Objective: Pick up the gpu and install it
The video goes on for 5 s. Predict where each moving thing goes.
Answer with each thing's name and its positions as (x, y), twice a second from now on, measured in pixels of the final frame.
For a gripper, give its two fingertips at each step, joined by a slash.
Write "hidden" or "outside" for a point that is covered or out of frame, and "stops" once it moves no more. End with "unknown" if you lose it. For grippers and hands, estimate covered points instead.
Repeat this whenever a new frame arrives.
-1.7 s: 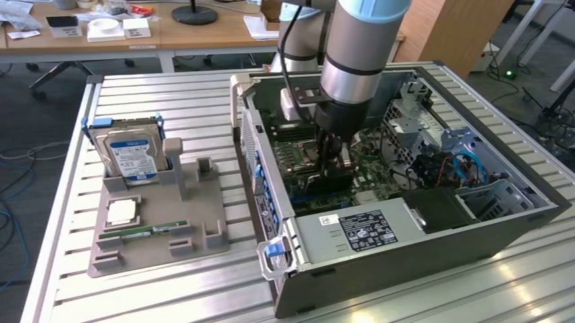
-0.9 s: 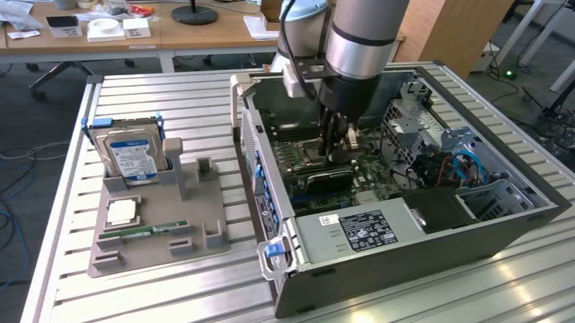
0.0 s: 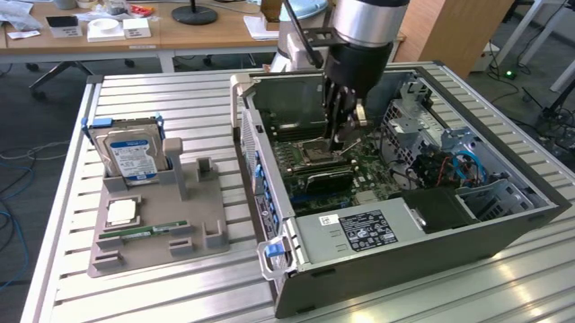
gripper: (329, 140)/(333, 150) (331, 131)/(336, 142) (331, 131)/(336, 142) (331, 131)/(336, 142) (331, 132)/(335, 141) (333, 136)/(334, 137) (333, 137)/(333, 137) (333, 137)/(333, 137) (332, 140)/(332, 140) (331, 144)/(331, 144) (330, 148)/(330, 148)

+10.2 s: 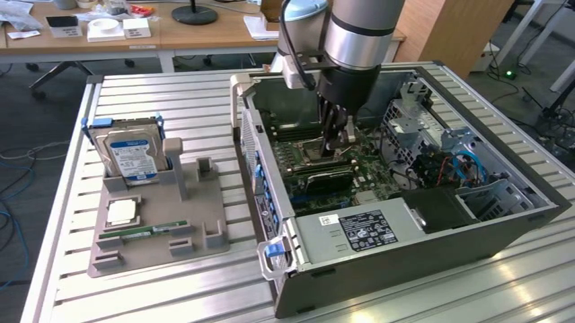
gripper: (326, 156)/(326, 156) (325, 158)/(325, 158) (324, 161)/(324, 162) (323, 164)/(323, 164) (322, 166)/(322, 166) (322, 165)/(322, 165) (321, 167)/(321, 167) stops

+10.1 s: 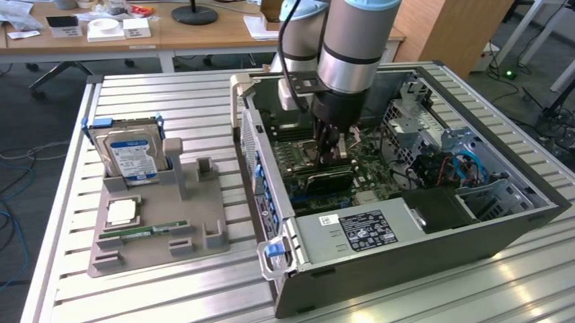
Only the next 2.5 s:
gripper: (320, 168)/(320, 168) (322, 162)/(322, 162) (324, 155)/(324, 156) (325, 149)/(326, 149) (327, 142)/(327, 142) (329, 136)/(329, 137)

